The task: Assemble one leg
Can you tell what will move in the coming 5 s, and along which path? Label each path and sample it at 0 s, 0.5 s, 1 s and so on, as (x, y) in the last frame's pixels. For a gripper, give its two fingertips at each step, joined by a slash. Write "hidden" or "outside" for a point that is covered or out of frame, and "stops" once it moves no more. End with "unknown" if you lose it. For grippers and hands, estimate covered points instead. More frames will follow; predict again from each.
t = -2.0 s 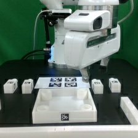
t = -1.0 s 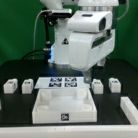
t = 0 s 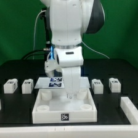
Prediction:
white square tabletop: (64, 106) (65, 106) (69, 107) (73, 108) (89, 113) (99, 114) stops
gripper: (70, 98)/(67, 88) (69, 98)/(67, 91) (68, 95)/(67, 94) (68, 95)/(68, 94) (87, 101)/(87, 100) (97, 102)/(97, 101) (97, 106)/(95, 98) (98, 108)/(95, 96) (99, 101)/(97, 90) (111, 82)/(120, 75) (108, 85)/(125, 80)

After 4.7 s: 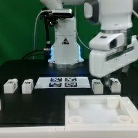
white table leg with tags: (115, 85) (115, 85) (115, 85) (115, 85) (115, 85) (115, 85) (115, 85) (114, 82) (107, 69) (98, 59) (99, 59)
gripper: (110, 86)/(123, 79) (109, 84)/(128, 80) (108, 82)/(127, 78) (111, 83)/(131, 79) (112, 84)/(131, 81) (108, 88)/(127, 85) (112, 88)/(122, 86) (113, 87)/(121, 86) (103, 72)/(112, 69) (93, 53)/(103, 50) (95, 56)/(106, 54)

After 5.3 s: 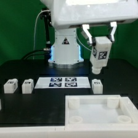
white table leg with tags: (100, 54) (85, 64) (120, 79) (122, 89) (123, 96) (125, 99) (127, 102) (126, 103) (124, 104) stops
gripper: (92, 46)/(104, 45) (79, 53)/(91, 54) (115, 70)/(128, 68) (130, 82)/outside (113, 88)/(126, 86) (117, 90)/(129, 88) (121, 93)/(133, 91) (120, 95)/(132, 92) (113, 96)/outside (112, 96)/outside (109, 95)/(136, 90)

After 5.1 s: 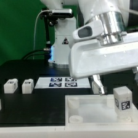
white table leg with tags: (124, 104) (124, 104) (124, 104) (123, 104) (123, 104) (124, 104) (124, 104) (124, 104) (125, 105) (125, 105) (126, 105)
gripper: (106, 93)/(134, 87) (112, 94)/outside (111, 103)/(137, 93) (116, 100)/(130, 97) (117, 98)/(129, 100) (119, 96)/(127, 100) (114, 98)/outside (111, 101)/outside (118, 100)/outside (120, 99)/(131, 102) (123, 98)/(127, 103)

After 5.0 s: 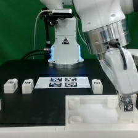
white table leg with tags: (126, 105) (124, 105) (123, 105) (125, 105) (125, 105) (126, 106) (125, 106) (125, 106) (124, 106) (126, 106) (126, 106)
gripper: (123, 98)/(127, 103) (118, 96)/outside (109, 102)/outside (118, 102)/(135, 101) (117, 101)/(127, 104) (119, 99)/(125, 104) (111, 99)/(135, 103) (109, 101)/outside (118, 100)/(131, 101) (123, 99)/(130, 104) (120, 98)/(133, 105)

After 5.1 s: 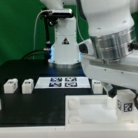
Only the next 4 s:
gripper: (117, 98)/(134, 104) (111, 101)/outside (112, 102)/(136, 100) (121, 99)/(131, 103) (127, 100)/(131, 106) (118, 98)/outside (111, 103)/outside (119, 102)/(133, 103) (124, 99)/(130, 105)

